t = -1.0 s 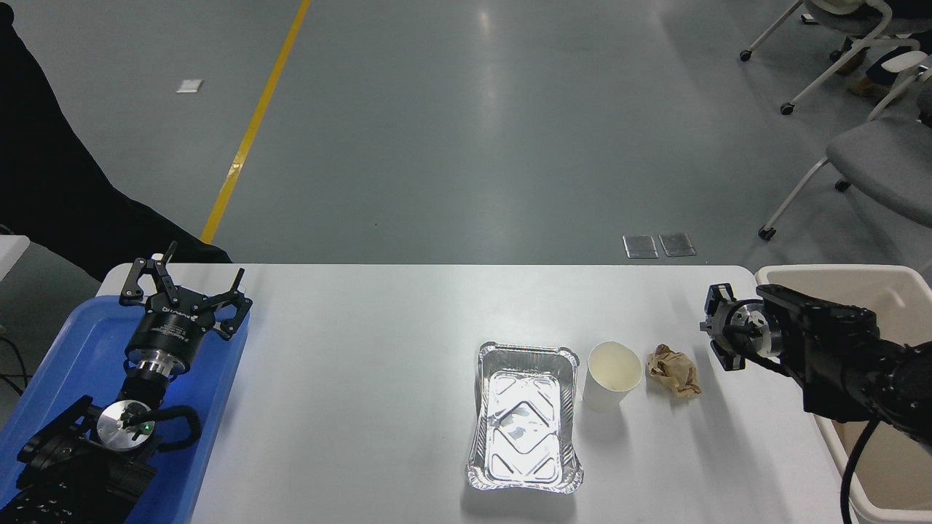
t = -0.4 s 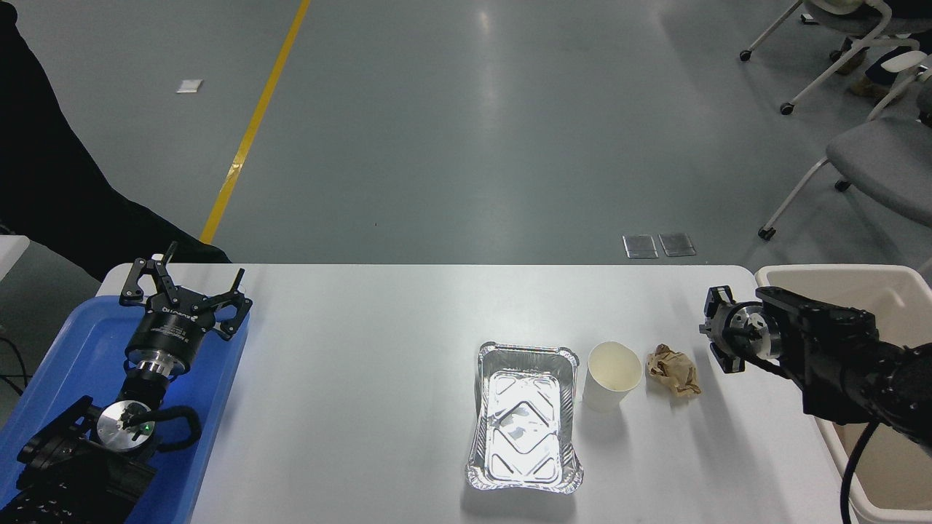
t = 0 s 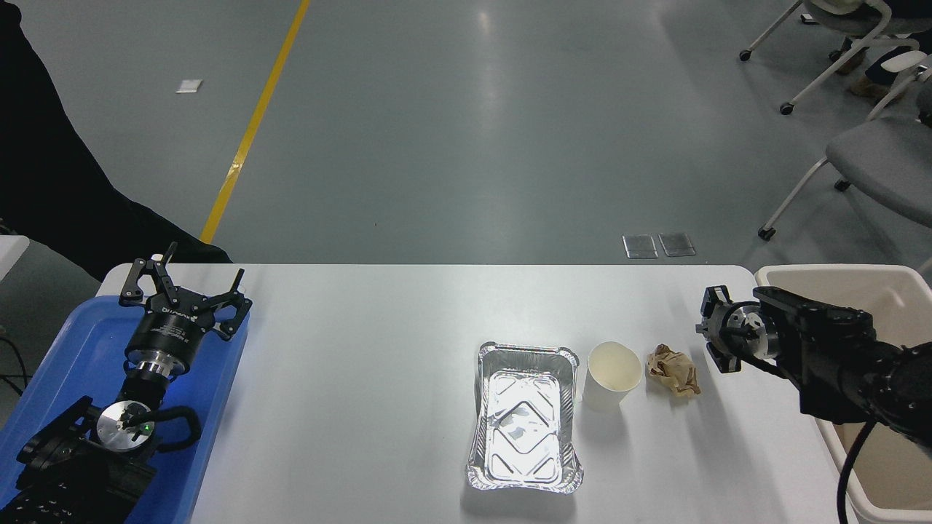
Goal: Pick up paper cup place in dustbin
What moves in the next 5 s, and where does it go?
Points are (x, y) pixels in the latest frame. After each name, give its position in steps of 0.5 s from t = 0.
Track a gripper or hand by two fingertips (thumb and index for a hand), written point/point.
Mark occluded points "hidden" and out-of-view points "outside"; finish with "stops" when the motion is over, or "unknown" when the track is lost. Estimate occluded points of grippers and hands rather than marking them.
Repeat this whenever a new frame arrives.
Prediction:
robot's right gripper: (704, 330)/(704, 330) (687, 331)/(687, 331) (739, 331)/(739, 331) (756, 303)/(756, 303) (706, 252)/(763, 266) (679, 219)/(766, 231) (689, 245)/(777, 252) (686, 279)/(773, 284) (635, 322)/(709, 323) (605, 359)/(667, 363) (622, 371)/(659, 374)

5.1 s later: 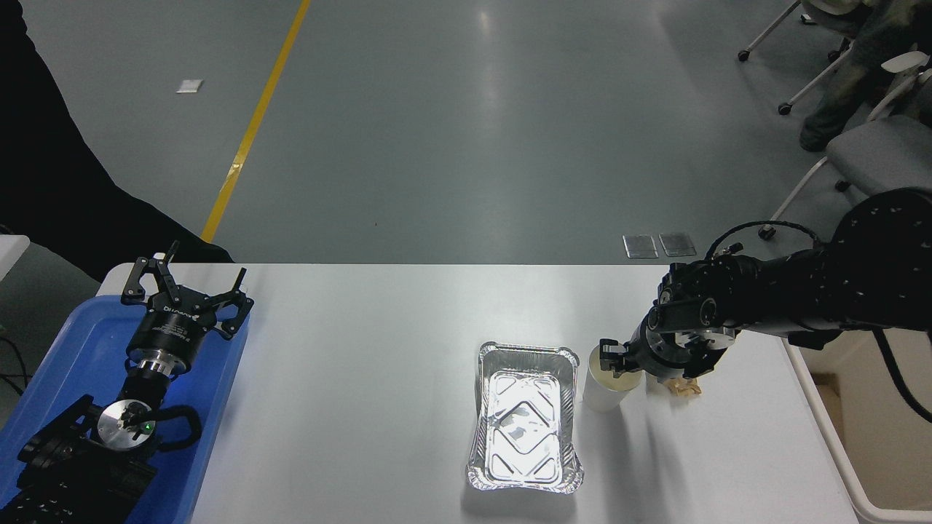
white paper cup: (612, 374) (613, 374) (620, 366) (637, 326) (643, 240) (723, 229) (856, 276) (928, 339) hidden hidden hidden
human hand: outside outside outside outside outside outside outside (9, 102)/(28, 107) (51, 59)/(66, 66) outside outside
robot's right gripper: (625, 372)/(658, 375) (639, 381)/(639, 381) (647, 373)/(647, 373) (674, 325)/(674, 325) (683, 245)/(683, 245) (753, 227)/(753, 227) outside outside outside outside outside

